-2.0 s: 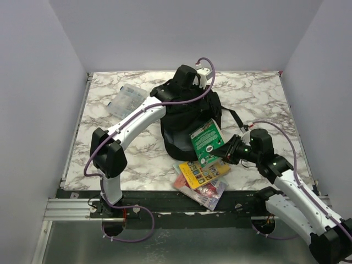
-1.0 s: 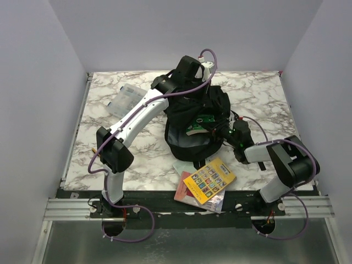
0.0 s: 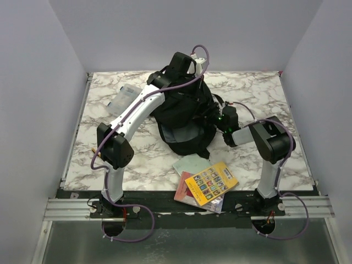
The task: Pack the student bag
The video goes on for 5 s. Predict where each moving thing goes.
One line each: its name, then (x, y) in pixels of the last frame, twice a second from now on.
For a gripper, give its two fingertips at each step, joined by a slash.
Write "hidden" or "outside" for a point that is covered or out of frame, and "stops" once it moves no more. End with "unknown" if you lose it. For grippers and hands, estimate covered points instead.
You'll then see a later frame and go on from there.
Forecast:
yellow book: (212, 183) (212, 185) (212, 185) (212, 185) (212, 185) (211, 184) (207, 179) (207, 175) (206, 175) (206, 168) (202, 153)
robot's left gripper: (206, 100)/(206, 100) (205, 99)/(205, 99) (205, 99)/(205, 99) (201, 106)/(205, 107) (201, 112)/(206, 113) (199, 113)/(206, 114) (192, 121)/(200, 124) (188, 129)/(196, 132) (188, 130)/(196, 133) (189, 132)/(195, 132) (183, 131)/(189, 129)
robot's right gripper: (192, 109)/(194, 117) (198, 118)/(199, 120) (198, 115)/(202, 121) (221, 138)/(236, 147) (226, 177)/(243, 188) (223, 179)/(235, 193) (228, 175)/(228, 175) (227, 167)/(229, 169) (218, 166)/(223, 175) (220, 158)/(220, 158) (217, 138)/(217, 138)

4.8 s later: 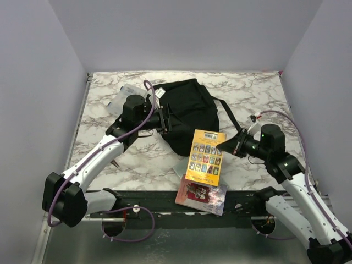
yellow book: (206, 157) (196, 146) (192, 135) (190, 116) (193, 115) (209, 118) (225, 122) (227, 124) (217, 125) (207, 127) hidden
robot's left gripper: (183, 129)/(189, 127) (186, 132)/(188, 132) (183, 124)/(183, 124) (177, 108)/(177, 108) (177, 107)/(177, 107) (182, 116)/(190, 115) (194, 121)/(210, 127) (200, 123)/(204, 125) (199, 108)/(199, 108) (201, 107)/(201, 107) (202, 108)/(202, 108)
robot's right gripper: (219, 146)/(219, 146) (207, 133)/(207, 133) (202, 135)/(202, 138) (197, 139)/(194, 143) (197, 134)/(196, 134) (216, 112)/(216, 112) (240, 130)/(240, 130) (224, 134)/(225, 134) (220, 142)/(220, 142) (209, 141)/(209, 142) (187, 121)/(187, 122)

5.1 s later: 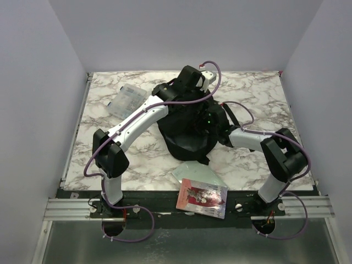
red and pink book: (202, 199) (202, 199) (202, 199) (202, 199) (202, 199) (202, 199) (202, 199) (203, 199) (205, 199) (203, 186) (192, 175)
robot's left gripper: (202, 108)/(202, 108) (200, 110)/(200, 110) (197, 112)/(197, 112) (196, 112)/(200, 113) (176, 135)/(192, 140) (169, 181)/(181, 180) (178, 194)/(189, 192) (181, 199)/(193, 195) (187, 198)/(188, 197) (187, 185)/(187, 185) (175, 172)/(175, 172)
robot's right gripper: (185, 122)/(188, 126) (187, 130)/(194, 138) (182, 123)/(188, 130) (199, 138)/(214, 142) (207, 164)/(221, 165) (206, 183)/(215, 184) (206, 184)/(214, 187) (205, 183)/(213, 186) (205, 183)/(213, 185) (199, 163)/(211, 165) (196, 162)/(203, 161)

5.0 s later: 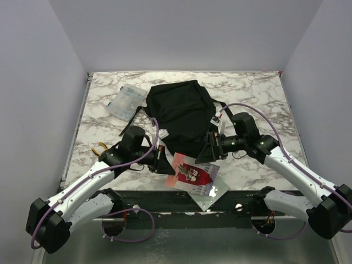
red and pink book: (193, 174) (192, 177) (192, 170) (194, 166) (201, 154) (234, 131) (252, 133) (229, 142) (213, 143) (204, 134) (194, 127)
robot's left gripper: (176, 172)/(176, 172) (173, 172)/(173, 172) (174, 164)/(174, 164) (176, 159)/(176, 159) (179, 151)/(179, 151) (176, 137)/(187, 140) (194, 126)/(208, 132) (195, 131)/(197, 132) (195, 123)/(195, 123) (195, 121)/(195, 121) (189, 114)/(189, 114)
robot's right gripper: (196, 161)/(203, 160) (200, 165)/(209, 162) (205, 176)/(207, 174) (204, 173)/(206, 172) (207, 163)/(206, 163) (254, 128)/(254, 128) (254, 139)/(254, 139) (231, 149)/(231, 149) (215, 148)/(216, 149) (204, 137)/(204, 138) (189, 121)/(190, 127)

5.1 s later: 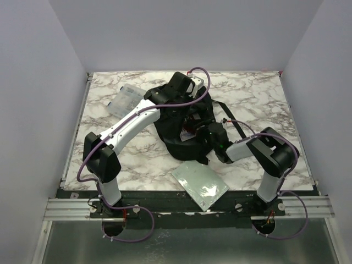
robot's left gripper: (188, 114)/(188, 114) (190, 115)/(190, 115) (193, 117)/(193, 117) (194, 119)/(194, 119) (188, 120)/(202, 129) (172, 165)/(186, 167) (178, 190)/(188, 182) (185, 197)/(194, 186) (188, 194)/(197, 183) (190, 190)/(196, 184) (193, 185)/(197, 181)
robot's right gripper: (189, 120)/(191, 128) (188, 129)/(193, 139) (181, 118)/(184, 123) (186, 127)/(197, 136) (204, 149)/(219, 153) (209, 171)/(224, 175) (205, 171)/(219, 176) (204, 170)/(217, 174) stops

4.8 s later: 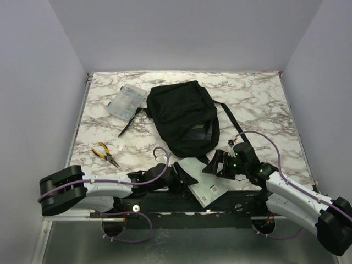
pale grey-green book: (200, 182) (192, 182) (171, 171) (160, 138) (155, 129) (155, 128) (159, 131) (216, 113) (227, 130) (225, 138) (209, 148)
robot's left gripper: (193, 186)/(198, 181) (191, 184)/(192, 183) (166, 175)/(168, 174) (159, 143)/(161, 142) (152, 133)/(153, 131) (150, 135)/(151, 132) (143, 137)/(150, 127) (135, 126)/(149, 123) (169, 126)/(187, 132) (174, 130)/(187, 141) (179, 123)/(179, 123)
robot's right gripper: (203, 170)/(216, 175) (202, 172)/(214, 175) (196, 160)/(208, 160) (190, 156)/(199, 149) (162, 163)/(176, 143) (159, 145)/(170, 133) (167, 143)/(170, 141) (224, 119)/(228, 119) (237, 130)/(240, 131) (234, 138)/(237, 139) (223, 147)/(225, 148)

